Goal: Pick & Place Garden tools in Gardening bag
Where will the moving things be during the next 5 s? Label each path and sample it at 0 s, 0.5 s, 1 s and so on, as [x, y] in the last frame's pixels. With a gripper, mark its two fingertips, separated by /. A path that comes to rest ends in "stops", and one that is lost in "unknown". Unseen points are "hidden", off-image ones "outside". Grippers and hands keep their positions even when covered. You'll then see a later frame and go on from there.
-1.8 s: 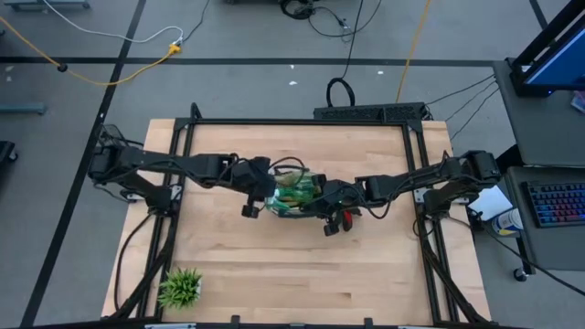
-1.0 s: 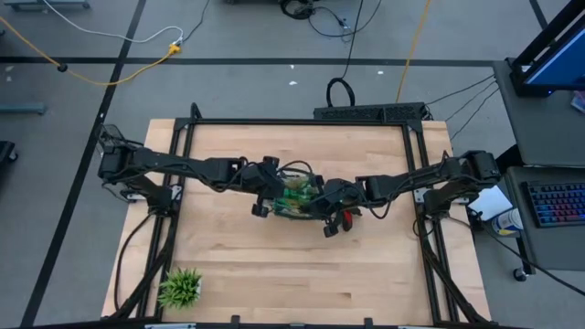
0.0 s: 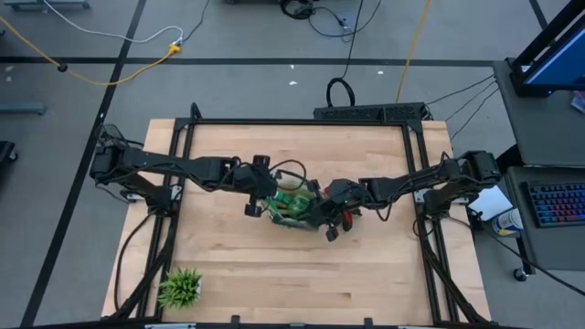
green spray bottle: [288, 203] [287, 202] [286, 202] [287, 202] [288, 203] [289, 203] [293, 203] [300, 205] stops
robot's left gripper: [275, 187]/[274, 188] [268, 182]/[268, 183] [259, 197]/[260, 198] [256, 192]/[256, 193] [258, 193]/[258, 194] [261, 190]/[262, 191] [268, 192]/[268, 192] [276, 201]/[276, 201] [280, 205]/[280, 205] [284, 206]/[284, 207] [292, 220]/[292, 221]
robot's right gripper: [298, 219]/[297, 217] [291, 216]/[288, 205] [290, 211]/[288, 200] [291, 206]/[289, 195] [291, 201]/[290, 191] [291, 201]/[290, 192] [291, 201]/[290, 192] [291, 201]/[290, 192] [288, 207]/[287, 198] stops

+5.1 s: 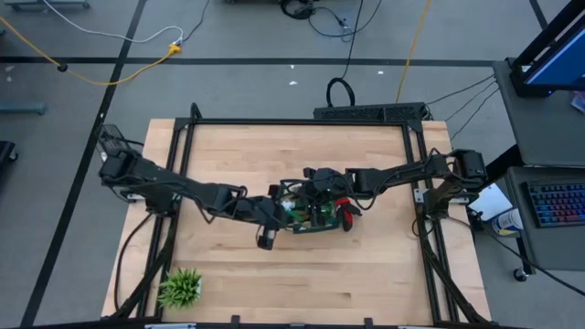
robot's left gripper: [293, 219]/[293, 220] [291, 215]/[291, 216] [283, 213]/[282, 214] [284, 208]/[284, 209] [279, 201]/[279, 202] [283, 202]/[283, 202] [287, 202]/[287, 202] [295, 203]/[295, 204] [292, 207]/[292, 207] stops

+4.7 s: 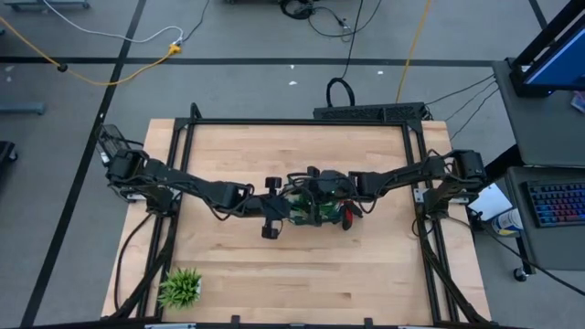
robot's left gripper: [291, 206]/[291, 207] [285, 203]/[285, 204] [284, 213]/[284, 214] [286, 215]/[286, 216] [287, 213]/[286, 214] [289, 209]/[284, 218] [291, 208]/[286, 217] [290, 210]/[289, 212] [292, 209]/[292, 209] [293, 203]/[293, 203] [293, 201]/[292, 202]

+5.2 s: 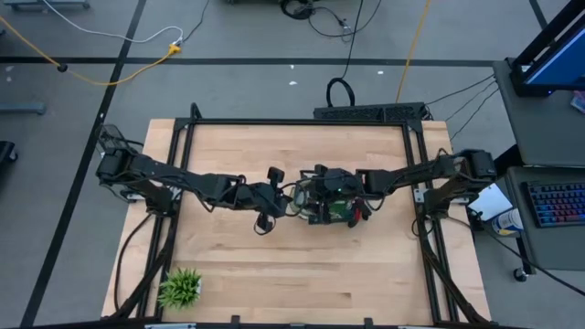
red and black glove: [356, 206] [357, 206] [357, 204] [357, 203] [357, 202] [357, 201] [357, 201] [357, 200] [357, 199] [354, 195] [350, 186]
robot's left gripper: [292, 198]/[292, 199] [291, 198]/[291, 199] [281, 195]/[281, 196] [272, 192]/[272, 193] stops
robot's right gripper: [300, 205]/[300, 192] [315, 199]/[316, 186] [337, 198]/[341, 187] [348, 198]/[356, 189] [343, 192]/[349, 182] [360, 185]/[369, 179] [355, 192]/[363, 188] [357, 191]/[362, 187] [357, 188]/[357, 188] [355, 185]/[355, 185] [354, 177]/[354, 177]

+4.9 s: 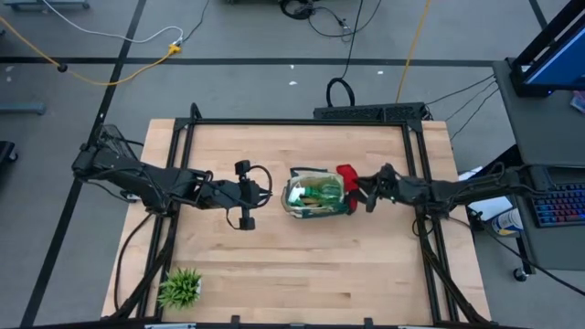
red and black glove: [350, 188] [351, 177] [352, 170] [331, 179] [314, 185] [309, 185] [305, 185] [306, 186] [305, 189] stops
robot's left gripper: [272, 192]/[272, 193] [271, 193]/[272, 195] [263, 194]/[263, 195] [259, 192]/[259, 193] [258, 192]/[258, 193] [257, 192]/[257, 194] [265, 193]/[265, 194] [282, 207]/[281, 209] [290, 202]/[288, 207] [294, 198]/[290, 209] [291, 201]/[291, 201]
robot's right gripper: [354, 178]/[354, 178] [356, 169]/[356, 169] [364, 163]/[364, 163] [347, 168]/[347, 167] [304, 175]/[305, 175] [304, 178]/[304, 178] [309, 184]/[309, 184] [311, 186]/[311, 186] [309, 193]/[309, 192] [309, 196]/[309, 195] [308, 198]/[308, 197]

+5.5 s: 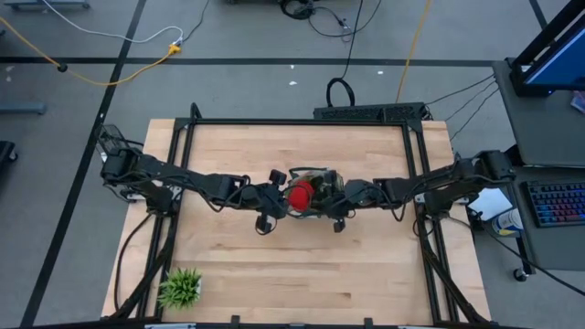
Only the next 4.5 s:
robot's right gripper: [309, 205]/[308, 199] [318, 207]/[317, 199] [301, 188]/[301, 184] [301, 191]/[301, 191] [311, 187]/[311, 187] [315, 182]/[315, 181] [307, 189]/[307, 182] [296, 201]/[295, 195] [301, 187]/[301, 181] [305, 190]/[304, 185]

